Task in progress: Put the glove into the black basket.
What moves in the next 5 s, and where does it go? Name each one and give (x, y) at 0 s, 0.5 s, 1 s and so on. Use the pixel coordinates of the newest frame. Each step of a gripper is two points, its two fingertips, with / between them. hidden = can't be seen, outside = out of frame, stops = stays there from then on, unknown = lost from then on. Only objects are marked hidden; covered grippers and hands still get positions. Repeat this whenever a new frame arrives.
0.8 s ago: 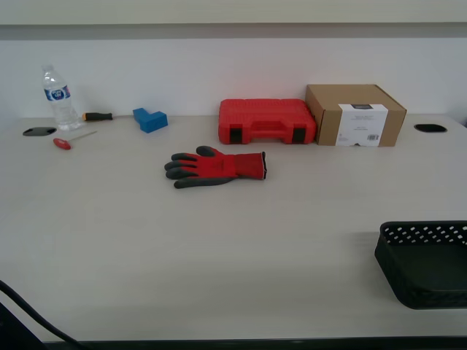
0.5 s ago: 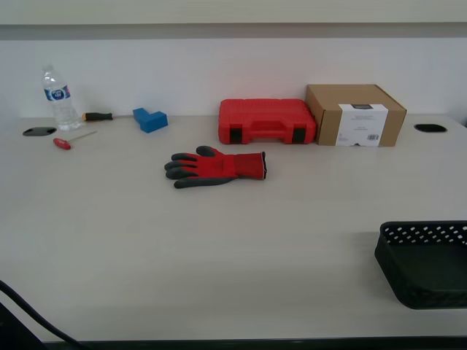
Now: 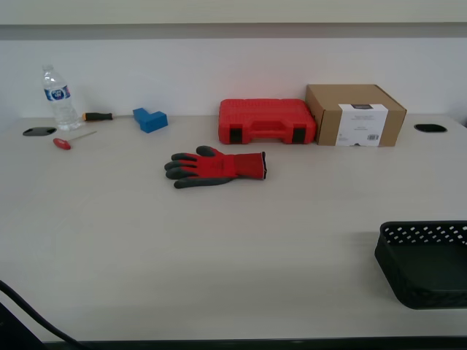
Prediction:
robot's right gripper: outside outside outside (240, 25)/(240, 25) (211, 98)/(211, 98) (243, 147)/(243, 147) (259, 150)/(262, 149) (252, 160)/(267, 156) (257, 166)/(270, 163) (252, 166)/(264, 164) (247, 170)/(258, 167)

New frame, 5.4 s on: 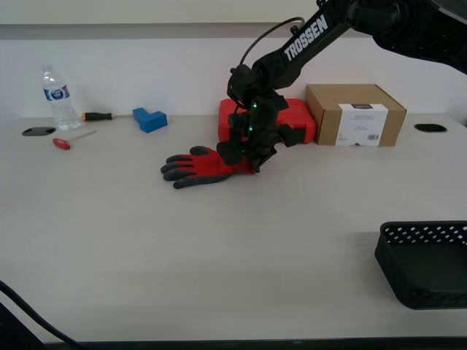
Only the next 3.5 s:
red and black work glove: (209, 166) (209, 147) (235, 71) (306, 67) (411, 172) (448, 249) (451, 261) (451, 262)
robot's right gripper: (252, 167)/(252, 167) (242, 117)/(242, 117) (245, 14)/(246, 14) outside outside outside (441, 207)/(441, 208) (439, 209)/(440, 209)

